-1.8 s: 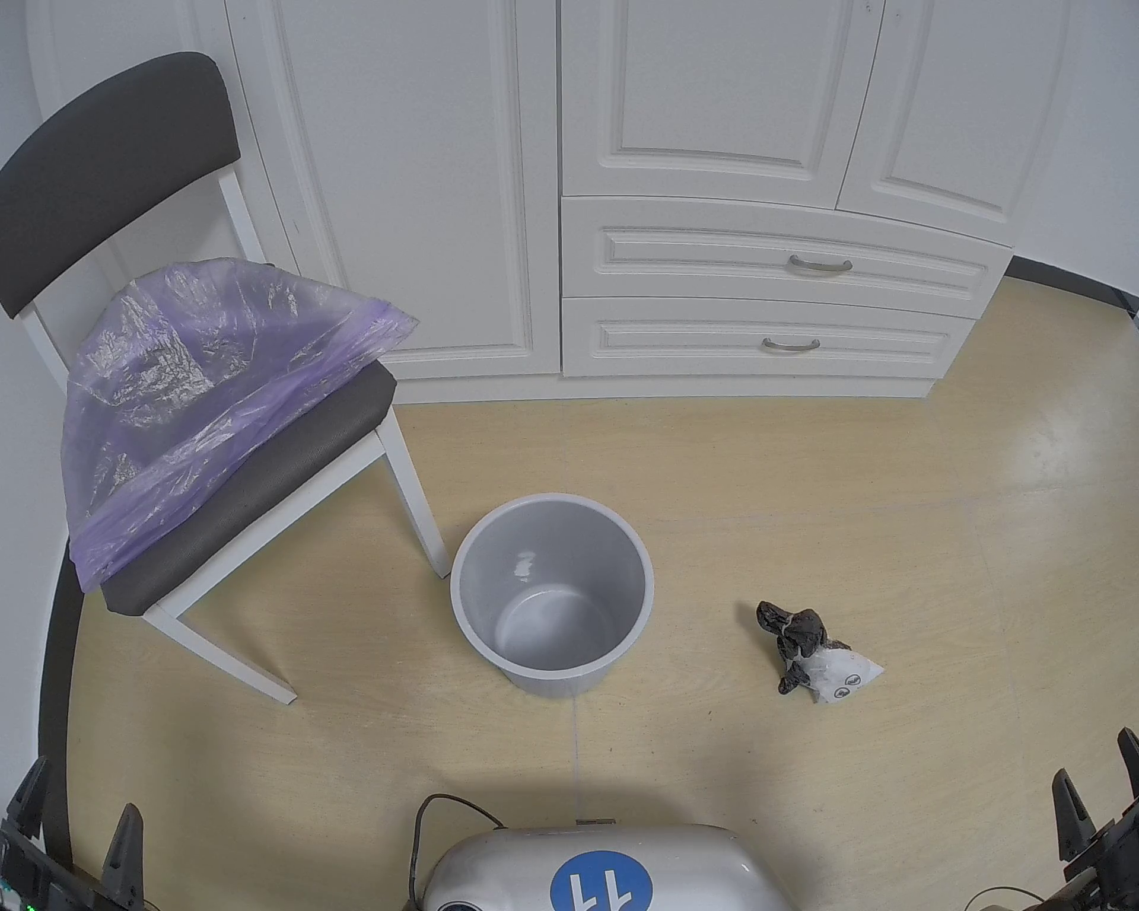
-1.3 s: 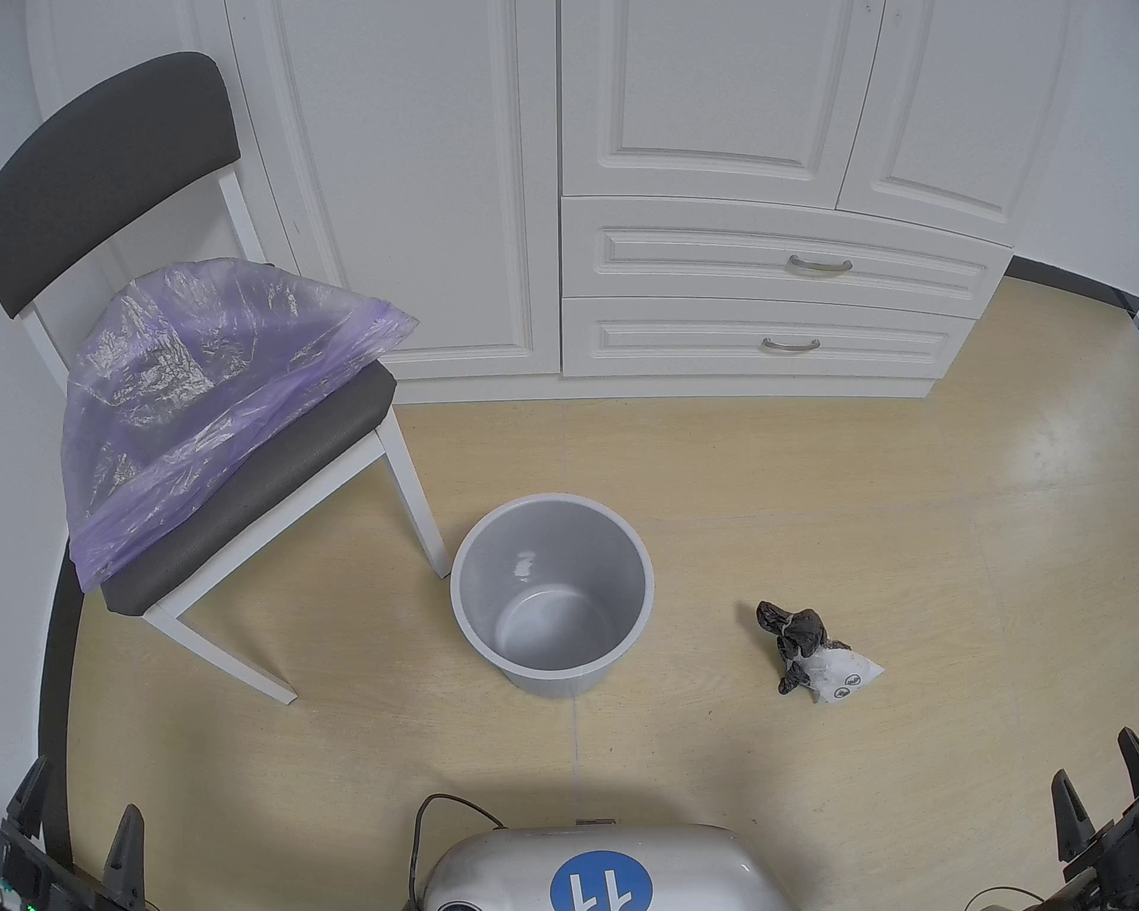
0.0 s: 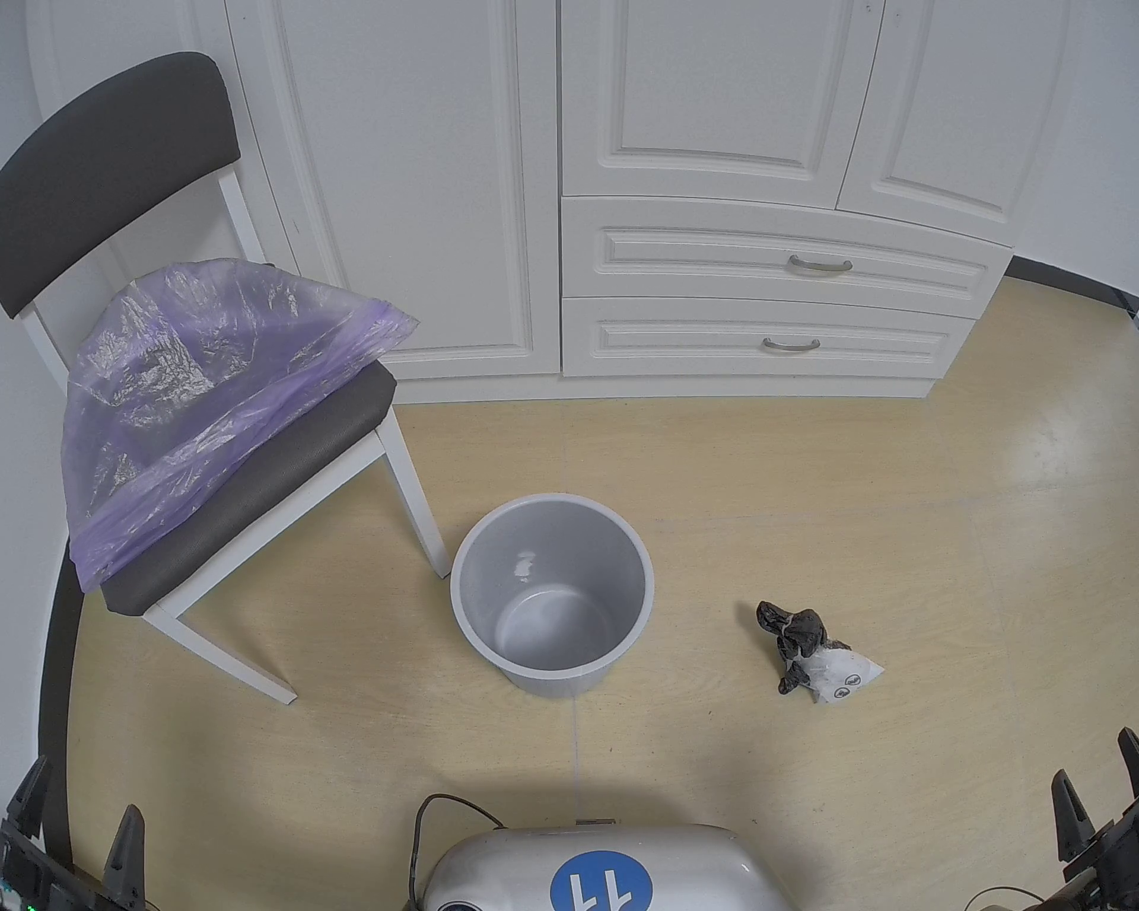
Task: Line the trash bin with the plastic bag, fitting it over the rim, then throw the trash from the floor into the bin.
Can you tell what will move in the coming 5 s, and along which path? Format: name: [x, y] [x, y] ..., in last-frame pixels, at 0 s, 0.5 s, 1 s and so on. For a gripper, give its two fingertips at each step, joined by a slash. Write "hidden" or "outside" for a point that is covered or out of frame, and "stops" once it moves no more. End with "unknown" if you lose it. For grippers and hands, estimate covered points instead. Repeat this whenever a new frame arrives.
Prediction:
robot's left gripper: [52, 765]/[137, 811] [52, 765]/[137, 811] [47, 763]/[126, 802] outside/[67, 775] outside/[74, 745] outside/[59, 662] outside/[48, 560] outside/[51, 615] [3, 647]/[87, 696] [19, 588]/[95, 629] [23, 585]/[93, 615]
robot's right gripper: [1060, 775]/[1122, 735] [1060, 775]/[1122, 735] [1060, 775]/[1121, 735] [1060, 775]/[1121, 734] [1122, 713]/outside [1108, 551]/outside [1056, 515]/[1111, 514] [1038, 519]/[1097, 519] [1017, 526]/[1077, 529] [1038, 502]/[1095, 516] [1041, 499]/[1098, 513]

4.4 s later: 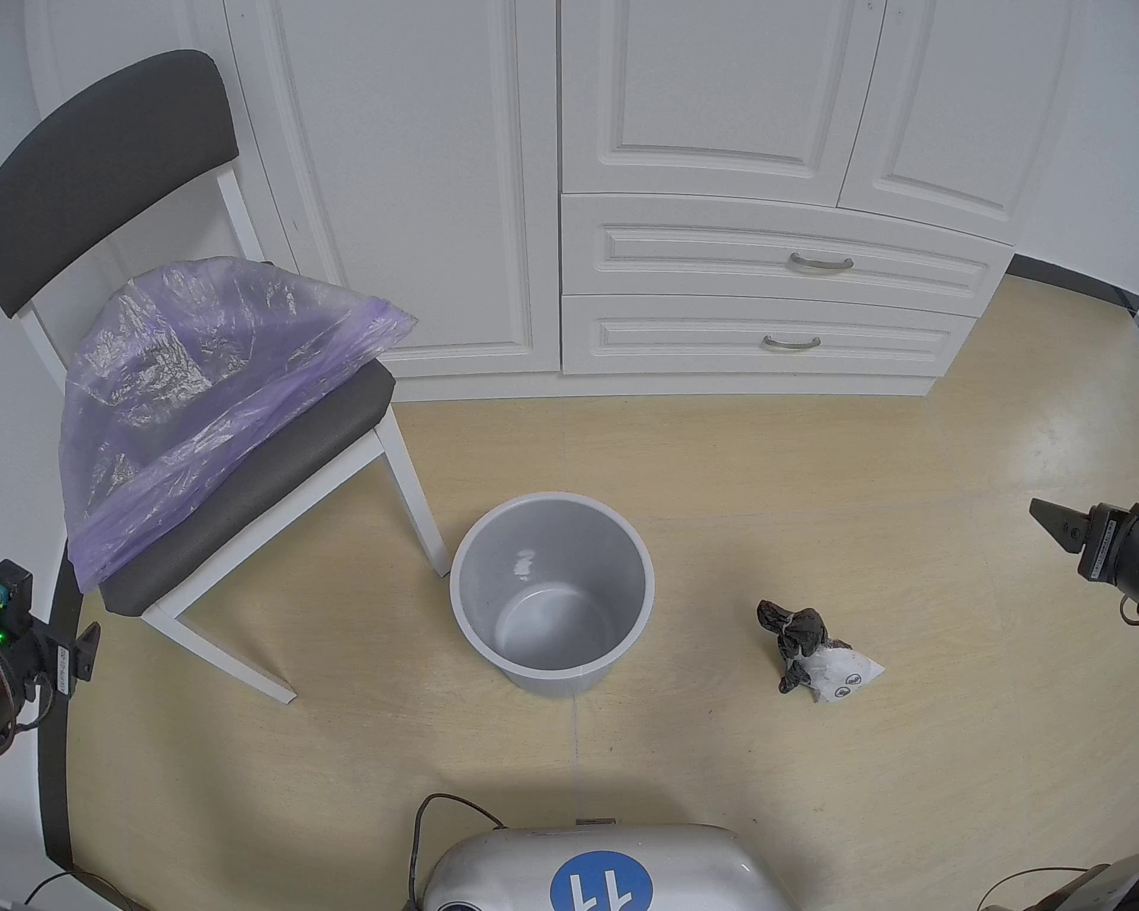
purple plastic bag: [206, 395] [206, 395] [206, 394] [206, 393] [207, 392] [208, 388] [210, 386] [212, 388] [220, 389] [235, 391] [263, 394]
robot's left gripper: [18, 589]/[95, 631] [24, 588]/[94, 622] [22, 573]/[91, 596] [27, 565]/[95, 583] [28, 548]/[94, 557] [32, 543]/[97, 545] [45, 520]/[111, 524] [84, 521]/[90, 521] [94, 515]/[98, 515] [130, 483]/[134, 484] [199, 459]/[204, 460]
robot's right gripper: [1035, 506]/[1093, 518] [1040, 499]/[1097, 514] [1041, 500]/[1098, 514] [1044, 499]/[1101, 514] [1048, 499]/[1104, 514] [1053, 495]/[1108, 510] [1051, 498]/[1106, 511] [1055, 496]/[1109, 508] [1033, 514]/[1089, 518] [1006, 537]/[1067, 530] [974, 558]/[1046, 541]

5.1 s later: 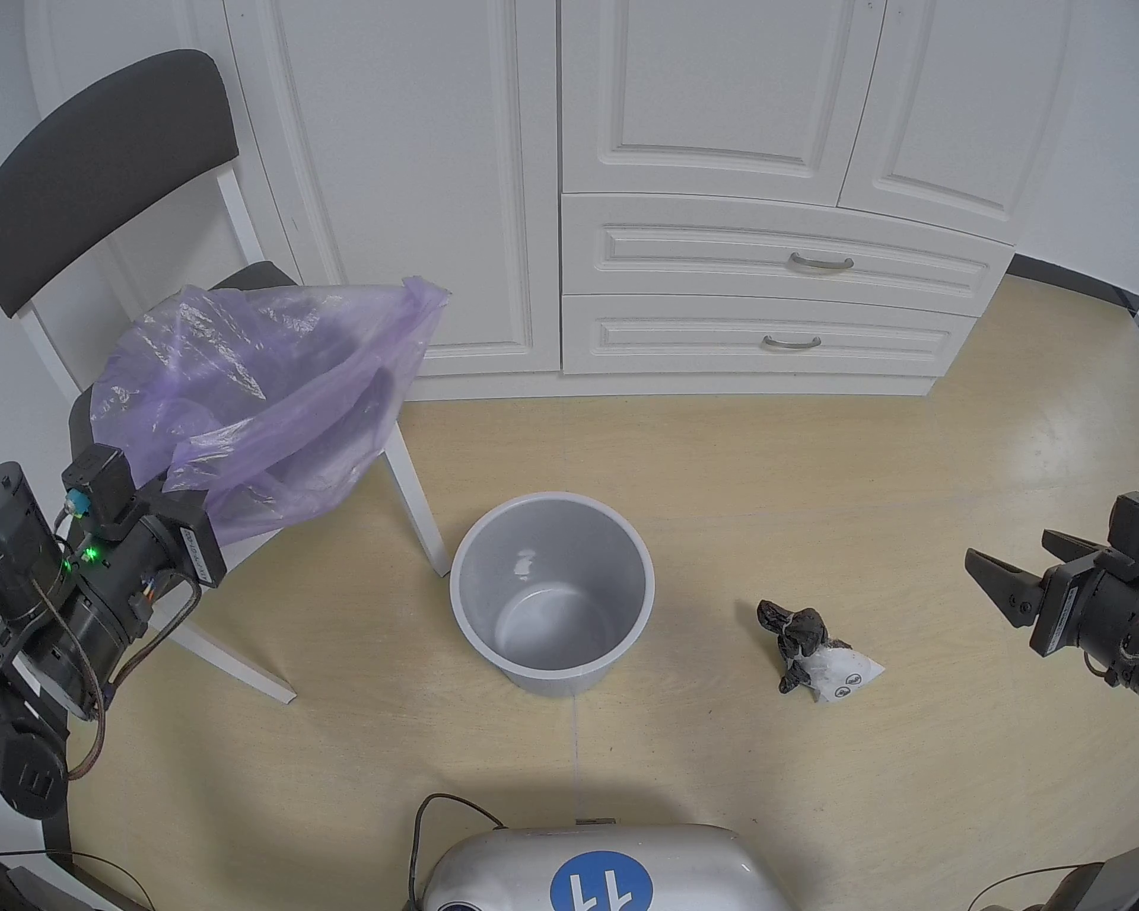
purple plastic bag: [269, 395] [322, 426] [391, 465] [499, 514] [551, 560] [551, 587] [541, 602] [531, 617] [523, 627] [516, 631] [508, 641]
robot's left gripper: [213, 457]/[218, 458] [280, 458]/[287, 460] [323, 484]/[330, 488] [383, 441]/[390, 445] [372, 450]/[380, 455] [340, 427]/[348, 432] [375, 458]/[383, 463] [388, 486]/[397, 492] [382, 481]/[390, 487] [380, 479]/[388, 485] [381, 536]/[389, 545]
robot's right gripper: [973, 556]/[1045, 538] [978, 555]/[1054, 533] [1002, 542]/[1073, 522] [993, 548]/[1066, 527] [974, 520]/[1048, 492] [945, 527]/[1023, 490] [886, 580]/[973, 535] [863, 582]/[946, 549] [902, 584]/[954, 567] [911, 578]/[979, 555] [893, 594]/[966, 562]

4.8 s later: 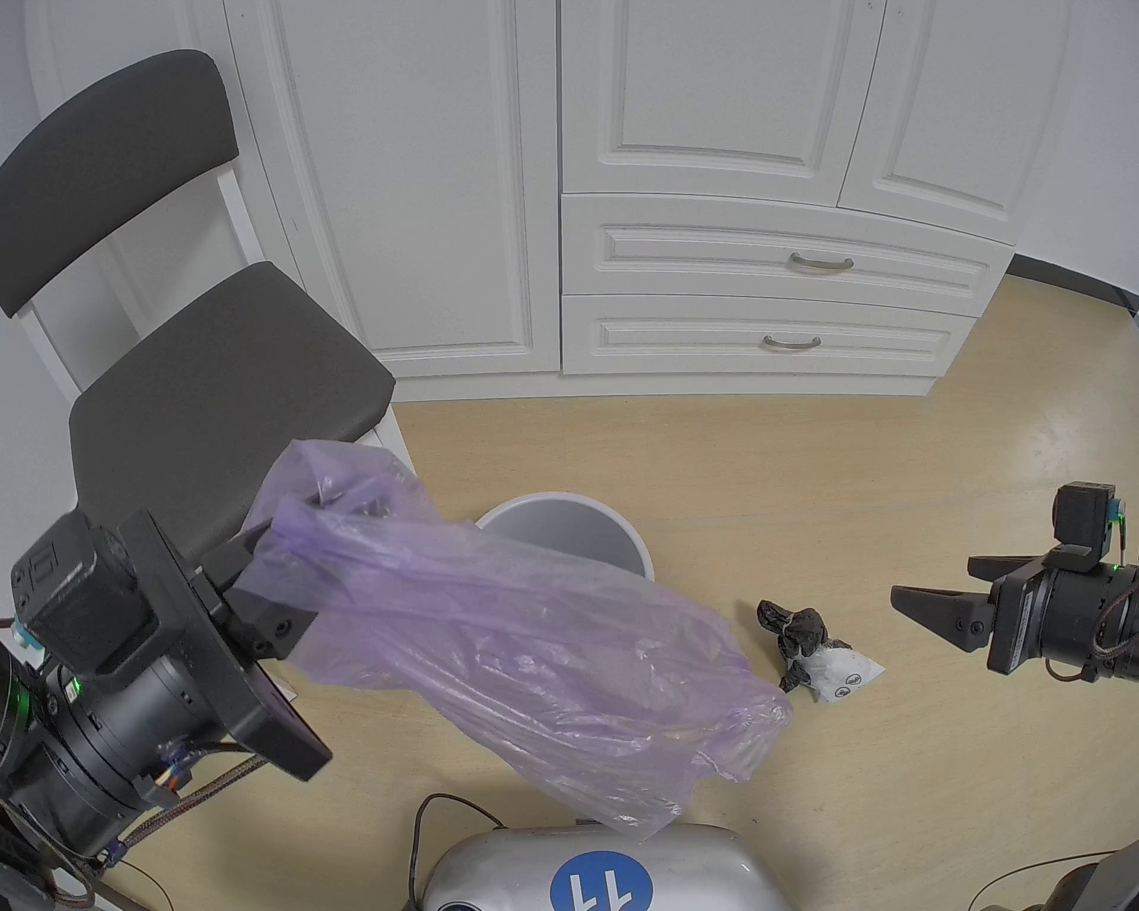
purple plastic bag: [514, 633] [498, 653] [504, 667] [484, 632] [472, 608] [461, 591] [454, 587] [452, 582] [489, 602] [546, 619] [590, 592]
robot's left gripper: [376, 499]/[384, 506] [371, 550]/[378, 559] [368, 532]/[376, 541] [350, 469]/[358, 477] [335, 453]/[343, 460] [336, 446]/[344, 454] [332, 437]/[340, 445] [323, 420]/[331, 427] [352, 452]/[360, 459] [392, 507]/[399, 514] [405, 519]/[413, 524]
robot's right gripper: [898, 594]/[971, 565] [874, 629]/[950, 585] [828, 727]/[907, 658] [759, 772]/[843, 699] [714, 744]/[804, 694] [673, 700]/[766, 667] [654, 681]/[746, 659] [649, 693]/[735, 672] [714, 667]/[718, 665] [777, 628]/[782, 627] [847, 535]/[852, 535]

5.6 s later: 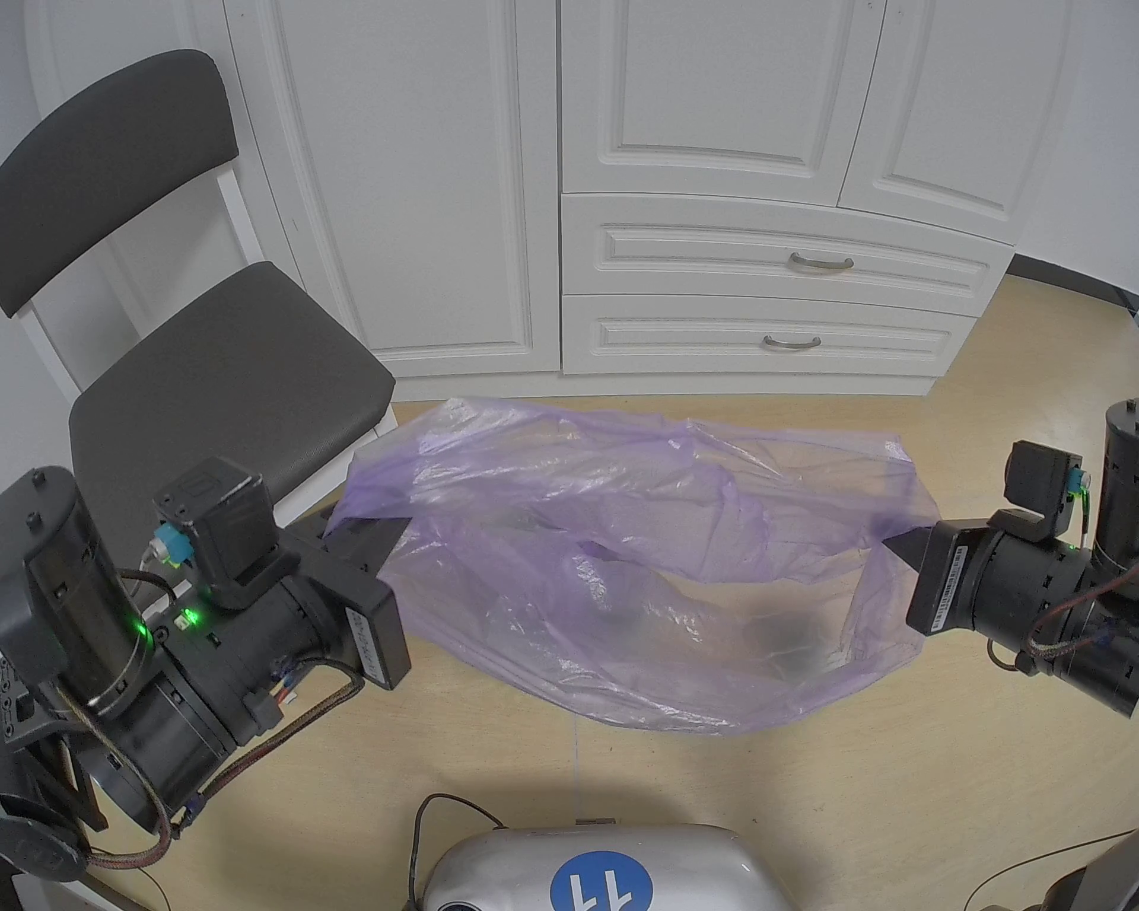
purple plastic bag: [643, 559] [655, 564] [651, 559] [645, 582] [643, 608] [642, 597] [644, 577] [642, 581] [639, 584] [636, 589] [633, 594]
robot's left gripper: [409, 492]/[417, 495] [407, 494]/[415, 497] [419, 499]/[427, 501] [427, 516]/[434, 518] [431, 534]/[438, 536] [419, 529]/[426, 531] [411, 511]/[418, 512] [422, 514]/[428, 516] [404, 522]/[410, 524] [396, 525]/[401, 527] [391, 528]/[397, 530]
robot's right gripper: [878, 523]/[883, 522] [888, 553]/[893, 551] [881, 544]/[886, 542] [858, 576]/[864, 573] [848, 613]/[853, 610] [859, 600]/[865, 597] [875, 578]/[880, 576] [858, 572]/[862, 570] [867, 565]/[871, 564] [872, 581]/[876, 579] [875, 589]/[878, 587]

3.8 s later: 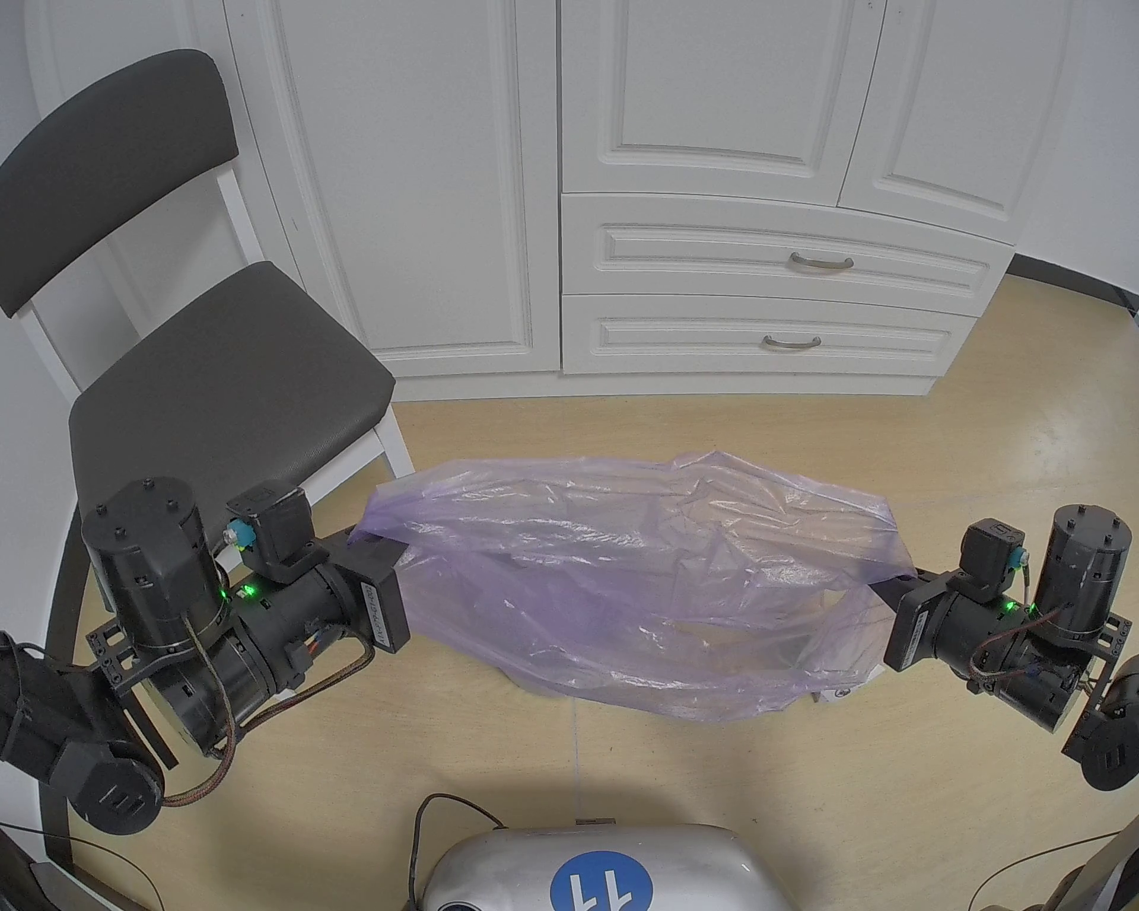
purple plastic bag: [641, 582] [638, 587] [634, 592] [631, 599] [628, 603] [622, 598] [625, 594] [638, 583] [652, 573] [635, 573] [606, 610]
robot's left gripper: [411, 520]/[417, 522] [399, 527]/[405, 528] [392, 525]/[397, 527] [390, 536]/[396, 538] [384, 537]/[389, 539] [375, 534]/[380, 536] [371, 533]/[376, 535] [357, 531]/[362, 533] [420, 486]/[426, 489] [593, 482]/[599, 485] [574, 528]/[580, 530]
robot's right gripper: [863, 566]/[867, 564] [871, 578]/[875, 576] [873, 589]/[877, 588] [872, 590]/[877, 588] [876, 601]/[880, 599] [884, 603]/[888, 601] [888, 602]/[893, 600] [902, 601]/[906, 599] [869, 535]/[873, 533] [738, 537]/[743, 534] [658, 569]/[663, 567]

